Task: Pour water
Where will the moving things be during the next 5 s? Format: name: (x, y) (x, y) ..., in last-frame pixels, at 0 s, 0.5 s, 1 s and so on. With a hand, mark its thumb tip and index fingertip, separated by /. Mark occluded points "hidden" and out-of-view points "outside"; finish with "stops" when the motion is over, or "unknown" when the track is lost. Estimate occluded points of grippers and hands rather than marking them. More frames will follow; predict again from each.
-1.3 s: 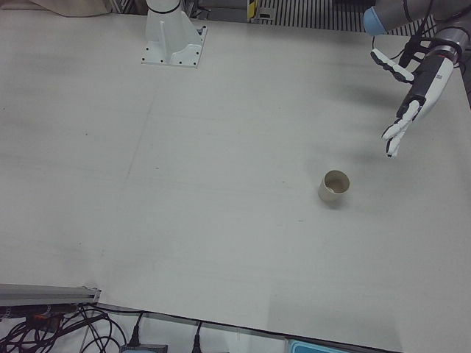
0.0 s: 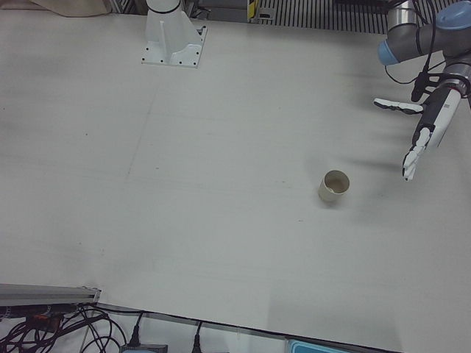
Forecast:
beige paper cup: (334, 186) (334, 186) (334, 186) (334, 186) (334, 186) (333, 186) (332, 186) (331, 185) (328, 181) (325, 176) (324, 173)
right robot hand: (375, 101)/(404, 168) (362, 121)/(385, 185) (349, 140)/(365, 202) (338, 154)/(349, 213) (331, 158)/(338, 213) (327, 161)/(333, 206) (323, 164)/(328, 199) (319, 167)/(324, 192) (315, 166)/(319, 188) (311, 164)/(314, 184) (309, 162)/(312, 180)

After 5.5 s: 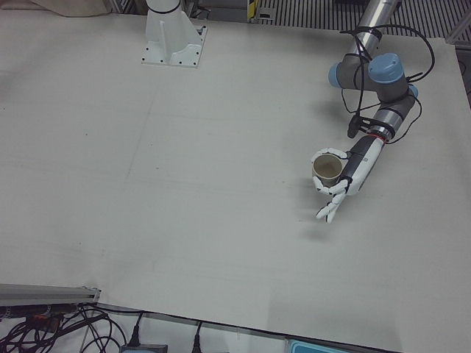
beige paper cup: (326, 170) (326, 169) (327, 165) (328, 161) (289, 151) (194, 135) (128, 120) (107, 109) (112, 118) (166, 135) (239, 154)
right robot hand: (312, 160)/(314, 177) (311, 160)/(314, 176) (312, 156)/(314, 172) (314, 152)/(315, 167) (278, 141)/(276, 158) (190, 122)/(179, 140) (128, 106)/(112, 125) (107, 95)/(90, 112) (112, 103)/(94, 122) (162, 121)/(149, 140) (231, 141)/(224, 159)

